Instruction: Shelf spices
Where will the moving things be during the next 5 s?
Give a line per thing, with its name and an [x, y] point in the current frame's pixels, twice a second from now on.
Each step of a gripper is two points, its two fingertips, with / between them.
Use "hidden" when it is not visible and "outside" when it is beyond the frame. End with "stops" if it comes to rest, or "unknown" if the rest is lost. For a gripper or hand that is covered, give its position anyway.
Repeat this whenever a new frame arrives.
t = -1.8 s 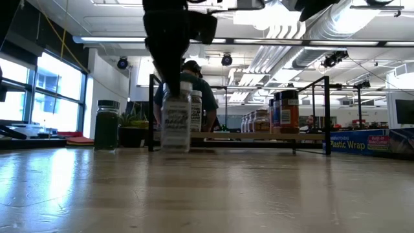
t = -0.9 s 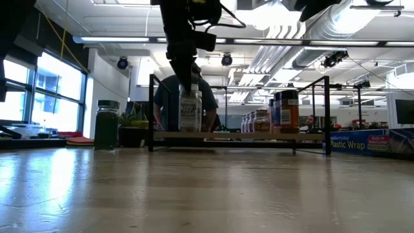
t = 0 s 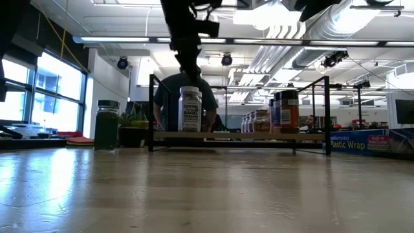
robot's left gripper: [194, 80]/[195, 83] [183, 70]/[188, 68] [176, 95]/[180, 95] [185, 98]/[188, 99] [168, 97]/[172, 97] [211, 92]/[216, 90] [210, 113]/[212, 114] [215, 107]/[217, 107] [237, 42]/[239, 41] outside [161, 14]/[163, 12]
robot's right gripper: [297, 11]/[301, 21] [297, 11]/[301, 21] [297, 11]/[301, 21] [296, 11]/[301, 21] [296, 11]/[301, 21] [295, 11]/[300, 21] [296, 11]/[301, 21] [296, 11]/[301, 21] [296, 11]/[300, 21] [289, 6]/[291, 15] outside/[303, 12]

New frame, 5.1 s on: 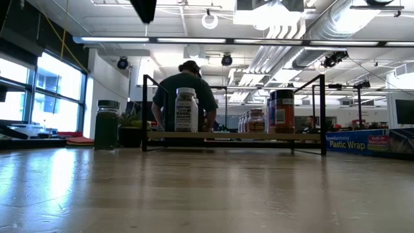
green spice jar: hidden hidden hidden hidden hidden hidden hidden [282, 17] [232, 70] [223, 105] [220, 113]
robot's left gripper: [150, 24]/[152, 22] [164, 41]/[165, 40] [174, 36]/[175, 34] [176, 36]/[177, 34] [178, 36]/[179, 34] [175, 36]/[175, 33] [168, 29]/[168, 28] outside outside [150, 1]/outside [154, 5]/[154, 3]
robot's right gripper: outside outside outside outside outside outside outside outside/[285, 6] [232, 74]/[233, 77] [224, 110]/[224, 111] [222, 117]/[220, 116]

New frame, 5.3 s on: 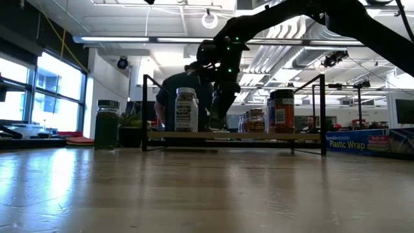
green spice jar: [107, 125] [107, 125] [107, 125] [107, 125] [107, 125] [107, 125] [107, 125] [107, 125] [118, 125] [119, 132] [118, 140]
robot's left gripper: [154, 5]/[154, 3] [154, 5]/[154, 3] [154, 5]/[154, 3] [154, 4]/[154, 2] [154, 4]/[155, 2] [154, 4]/[155, 2] [150, 6]/[151, 4] [108, 42]/[112, 37] [105, 108]/[110, 107] [115, 113]/[116, 112] [97, 95]/[97, 95]
robot's right gripper: [221, 117]/[219, 116] [223, 120]/[223, 118] [222, 120]/[223, 120] [217, 111]/[215, 110] [223, 112]/[218, 110] [222, 112]/[218, 110] [211, 96]/[212, 95] [216, 44]/[223, 49] [219, 26]/[227, 33] [214, 21]/[223, 29] [217, 17]/[226, 27]

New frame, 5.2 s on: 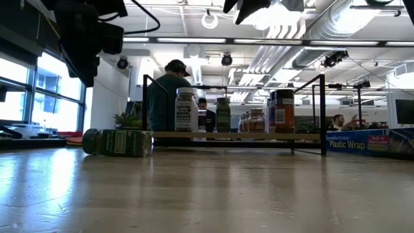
green spice jar: [118, 143] [118, 143] [118, 143] [118, 143] [192, 145] [208, 146] [209, 146] [208, 120] [217, 27] [225, 0] [223, 0]
robot's left gripper: [93, 88]/[93, 88] [77, 82]/[77, 82] [47, 111]/[47, 111] [79, 145]/[79, 144] [151, 134]/[151, 134] [103, 105]/[103, 105] [61, 77]/[61, 77] [76, 74]/[76, 74] outside outside outside
robot's right gripper: [224, 13]/[235, 24] [250, 31]/[258, 41] [250, 56]/[252, 69] [238, 57]/[241, 68] [233, 41]/[231, 59] [194, 77]/[199, 95] [182, 134]/[190, 136] [192, 152]/[197, 151] outside/[193, 3] outside outside

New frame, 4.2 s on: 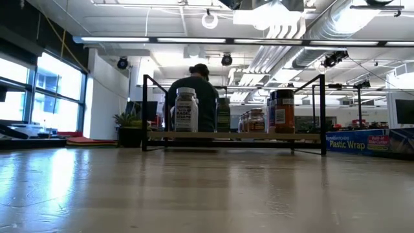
green spice jar: [226, 0] [224, 0] [225, 0] [228, 0] [230, 1] [223, 9] [221, 21] [230, 75] [220, 112] stops
robot's left gripper: outside outside outside outside outside [209, 0]/outside [200, 7]/outside [226, 60]/[230, 56] [221, 92]/[222, 92] [221, 92]/[223, 93] [224, 95]/[227, 96]
robot's right gripper: outside outside outside outside/[206, 1] outside outside/[207, 6] [244, 1]/[243, 21] outside/[276, 15] [278, 4]/[285, 22] [277, 6]/[285, 23] [277, 7]/[285, 23]

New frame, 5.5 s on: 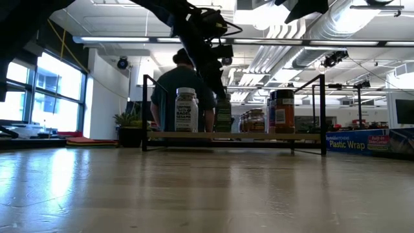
robot's left gripper: [222, 95]/[225, 97] [227, 77]/[231, 78] [211, 27]/[220, 21] outside outside outside outside stops
robot's right gripper: [276, 7]/[285, 23] [276, 9]/[285, 24] [283, 3]/[291, 19] [291, 22]/[300, 46] outside/[280, 26] [301, 6]/[314, 26] [404, 26]/[389, 53] outside outside outside outside

